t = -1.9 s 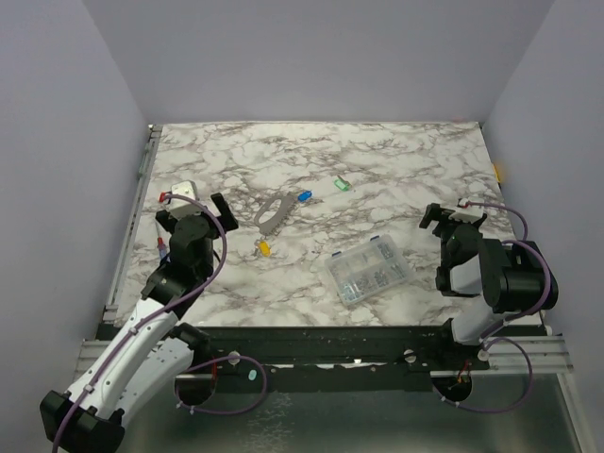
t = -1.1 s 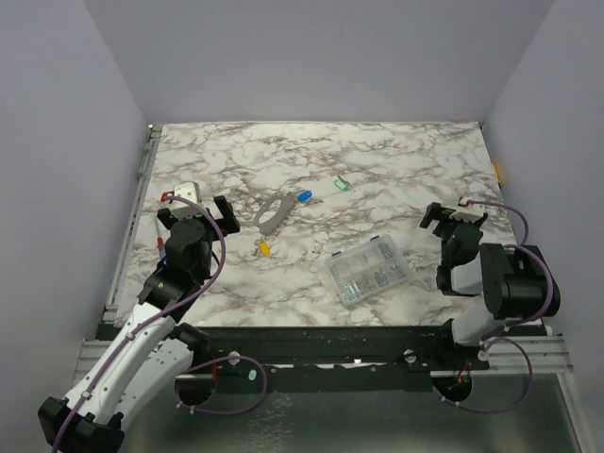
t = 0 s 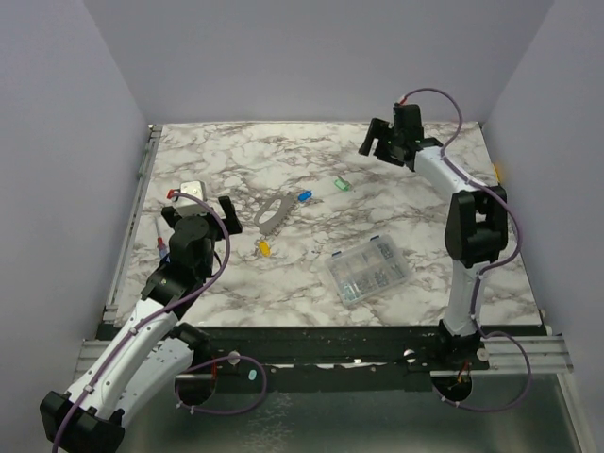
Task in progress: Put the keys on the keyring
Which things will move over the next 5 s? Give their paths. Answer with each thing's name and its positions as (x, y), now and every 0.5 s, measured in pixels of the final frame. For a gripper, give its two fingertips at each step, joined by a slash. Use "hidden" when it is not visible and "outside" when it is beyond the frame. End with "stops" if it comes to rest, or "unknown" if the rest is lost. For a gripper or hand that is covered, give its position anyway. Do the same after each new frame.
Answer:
robot's left gripper: (195, 210)/(231, 204) (196, 210)/(231, 205) (198, 210)/(232, 206) (237, 216)/(260, 211) (265, 215)/(275, 212) (267, 219)/(274, 217) (267, 221)/(271, 219) (267, 224)/(272, 222) (268, 224)/(275, 222) (274, 224)/(276, 223) (273, 226)/(280, 224)
robot's right gripper: (360, 152)/(382, 159) (344, 174)/(360, 180) (344, 184)/(357, 189) (351, 193)/(367, 198) (353, 184)/(370, 189) (351, 182)/(368, 187) stops

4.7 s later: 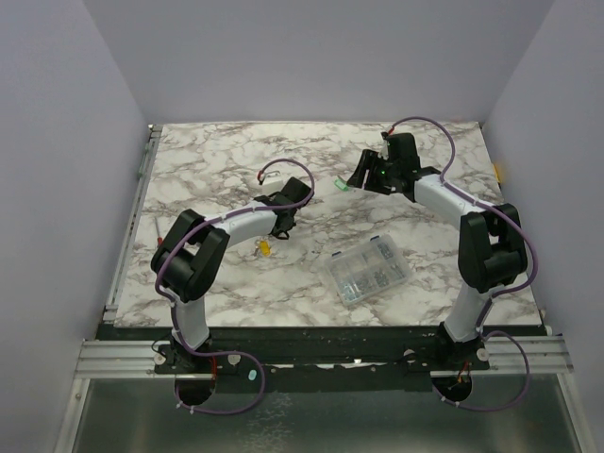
robot's left gripper: (274, 225)/(278, 224) (275, 224)/(279, 223) (272, 225)/(282, 223) (280, 232)/(286, 232) (282, 229)/(282, 229) (271, 217)/(288, 216) (250, 224)/(269, 222) (242, 221)/(259, 223) (236, 222)/(253, 224) stops
robot's right gripper: (348, 183)/(365, 187) (348, 183)/(364, 188) (347, 183)/(363, 188) (346, 183)/(363, 188) (346, 185)/(362, 190) (343, 186)/(361, 190) (333, 191)/(350, 194) (304, 219)/(317, 216) (301, 224)/(310, 222) (298, 223)/(305, 222) (295, 223)/(300, 222)

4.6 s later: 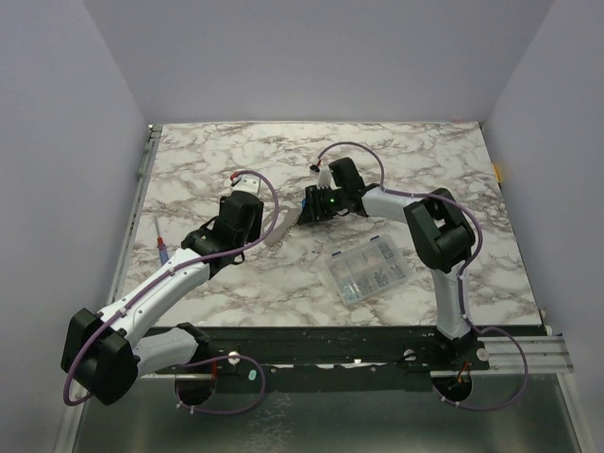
metal keyring plate: (280, 224) (280, 224) (280, 223) (282, 222) (295, 218) (300, 225) (302, 235) (305, 245) stops
key with blue tag: (306, 205) hidden hidden hidden (307, 220) hidden hidden (312, 238) hidden hidden hidden
key with yellow tag: hidden hidden hidden hidden (284, 240) (302, 256) (305, 276) (312, 286) (312, 288) (312, 288) (311, 283)
robot's left gripper: (236, 222)/(253, 224) (236, 222)/(253, 224) (236, 222)/(253, 224) (236, 222)/(252, 225) (240, 215)/(257, 219) (265, 210)/(278, 221) (289, 231)/(294, 238) (299, 234)/(301, 239) (304, 233)/(306, 237) (306, 234)/(306, 234) (305, 231)/(305, 231)
robot's right gripper: (298, 223)/(305, 221) (295, 223)/(300, 222) (296, 224)/(298, 223) (299, 222)/(299, 222) (301, 207)/(301, 207) (304, 210)/(304, 210) (306, 223)/(306, 223) (307, 231)/(307, 231) (305, 235)/(305, 234) (306, 234)/(306, 233) (308, 236)/(305, 228)

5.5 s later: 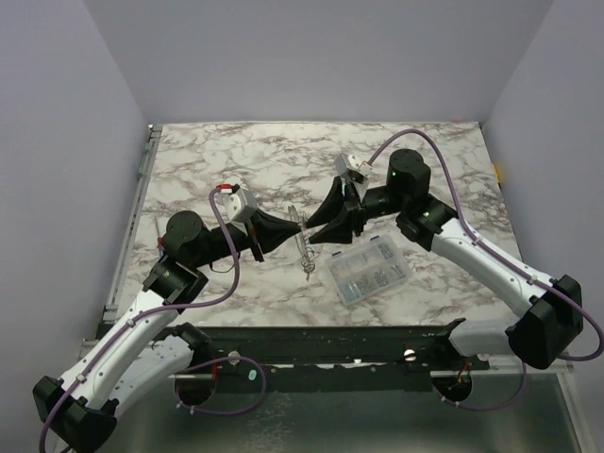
metal keyring plate: (301, 237) (299, 234) (298, 232) (296, 229) (292, 223) (290, 221) (291, 223) (293, 224) (293, 224) (294, 226) (303, 236)
key with blue tag: hidden hidden hidden hidden hidden hidden hidden (297, 214) hidden hidden (312, 230)
key with yellow tag: (308, 276) (310, 271) (311, 268) (312, 264) (310, 261) (307, 256) (301, 264) (299, 267) (302, 266) (299, 269) (305, 278)
robot's left gripper: (300, 226)/(300, 226) (299, 223)/(299, 223) (298, 221)/(298, 221) (297, 218)/(297, 218) (294, 215)/(294, 215) (289, 210)/(289, 210) (290, 212)/(290, 212) (291, 211)/(291, 211) (292, 211)/(292, 211) (289, 208)/(294, 214) (282, 206)/(291, 218)
robot's right gripper: (310, 240)/(305, 226) (309, 235)/(305, 224) (305, 227)/(303, 219) (302, 220)/(301, 214) (301, 216)/(301, 209) (302, 217)/(303, 206) (301, 219)/(300, 210) (298, 219)/(297, 209) (295, 215)/(295, 212) (295, 215)/(295, 215) (301, 215)/(301, 215)

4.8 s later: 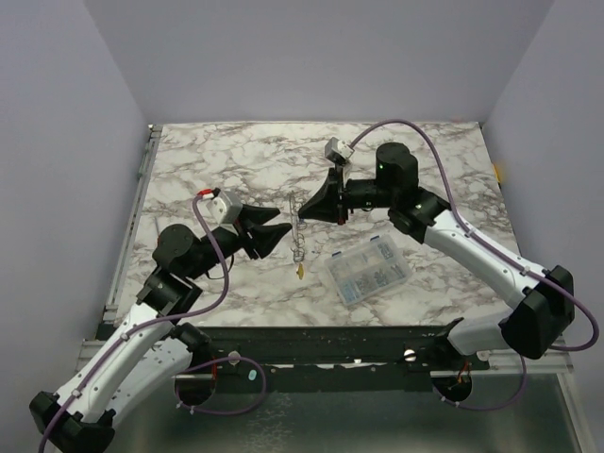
metal keyring plate: (295, 227) (311, 245) (311, 249) (317, 256) (325, 262) (339, 274) (341, 312) (320, 346) stops
key with blue tag: (302, 220) (323, 242) hidden (322, 249) hidden (341, 264) (332, 295) (309, 330) (309, 330) (309, 330) hidden
key with yellow tag: (300, 271) (311, 286) (317, 290) (324, 293) (321, 296) (325, 296) (314, 328) (283, 371) stops
robot's left gripper: (280, 210)/(291, 223) (298, 220)/(302, 229) (312, 246)/(314, 254) (315, 234)/(315, 238) (330, 237)/(330, 241) (328, 238)/(330, 247) (316, 249)/(319, 258) (287, 236)/(300, 247) (309, 289)/(323, 306) (320, 303)/(326, 323) (326, 316)/(329, 335)
robot's right gripper: (299, 213)/(299, 212) (314, 234)/(314, 234) (317, 238)/(317, 238) (317, 241)/(317, 241) (322, 242)/(322, 241) (328, 244)/(328, 244) (329, 234)/(329, 234) (318, 245)/(326, 236) (346, 227)/(377, 219) (371, 201)/(404, 197) (366, 205)/(398, 200)

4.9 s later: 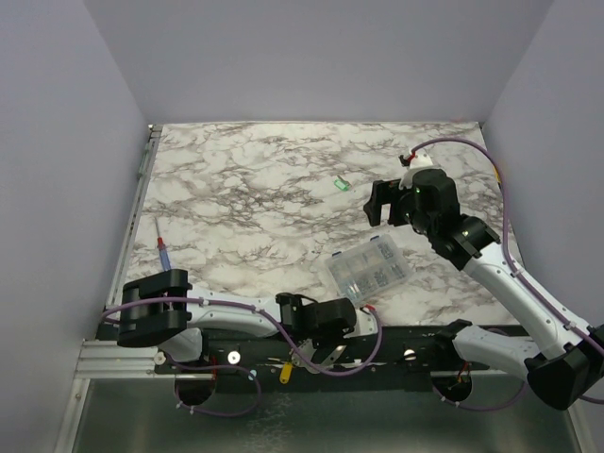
metal keyring plate: (320, 346) (319, 346) (317, 340) (314, 312) (311, 285) (311, 273) stops
key with yellow tag: (283, 371) (282, 370) (284, 365) (291, 342) (298, 319) (300, 312) stops
robot's left gripper: (330, 316)/(332, 335) (326, 318)/(328, 329) (326, 318)/(326, 318) (307, 264)/(307, 264) (295, 260)/(295, 260) (296, 252)/(299, 252) (285, 244)/(303, 248) (281, 268)/(291, 270) (287, 265)/(295, 267) stops
robot's right gripper: (367, 205)/(399, 200) (365, 206)/(397, 200) (365, 206)/(397, 201) (365, 206)/(396, 200) (349, 215)/(376, 209) (345, 232)/(369, 226) (339, 236)/(361, 229) (325, 252)/(342, 245) (322, 254)/(339, 247) stops

